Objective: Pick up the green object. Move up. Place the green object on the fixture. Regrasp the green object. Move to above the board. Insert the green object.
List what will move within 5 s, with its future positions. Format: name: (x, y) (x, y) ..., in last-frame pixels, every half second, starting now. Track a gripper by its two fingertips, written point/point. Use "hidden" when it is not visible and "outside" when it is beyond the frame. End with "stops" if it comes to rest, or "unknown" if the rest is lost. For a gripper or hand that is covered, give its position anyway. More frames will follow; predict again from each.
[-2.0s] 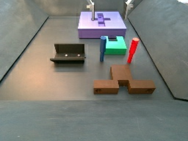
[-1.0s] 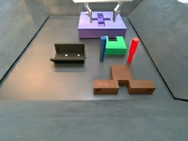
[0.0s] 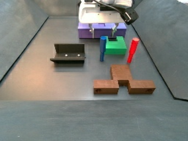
green U-shaped block: (114, 46) (114, 46) (114, 46) (113, 45) (112, 44) (112, 43) (112, 40) (111, 32) (101, 20) (91, 13) (82, 12)
gripper: (93, 36)/(110, 36) (94, 40)/(111, 40) (94, 41)/(111, 41) (99, 41)/(107, 41) (99, 41)/(107, 41) (97, 42)/(105, 42) (97, 35)/(105, 36) (97, 29)/(105, 30) (88, 16)/(96, 17) (80, 3)/(88, 4) (69, 1)/(78, 3)

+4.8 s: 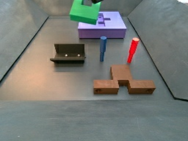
green U-shaped block: (85, 11) (78, 13) (72, 17) (68, 29) (66, 40) (65, 46) stops
gripper: (73, 1)/(82, 3) (64, 2)/(74, 4) (57, 5)/(67, 6) (52, 18)/(62, 19) (51, 29)/(61, 29) (49, 35)/(59, 36) (38, 29)/(61, 30) (32, 25)/(55, 25) (28, 23)/(52, 24) (29, 22)/(53, 23) (36, 22)/(59, 24)

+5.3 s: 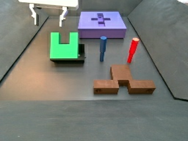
green U-shaped block: (64, 46) (64, 46) (64, 46) (65, 46) (64, 46) (64, 46) (63, 45) (60, 35) (57, 25) hidden hidden
gripper: (36, 25)/(59, 27) (40, 29)/(62, 30) (41, 36)/(62, 37) (44, 41)/(65, 42) (44, 40)/(65, 41) (50, 40)/(59, 40) (50, 40)/(59, 40) (50, 39)/(59, 39) (42, 19)/(52, 19) outside outside

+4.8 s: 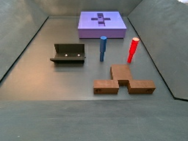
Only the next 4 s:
green U-shaped block: hidden hidden hidden hidden hidden hidden (103, 5) (103, 8) (103, 10)
gripper: outside outside outside outside outside outside (92, 1)/(99, 1) (90, 2)/(97, 3) (91, 4)/(98, 5)

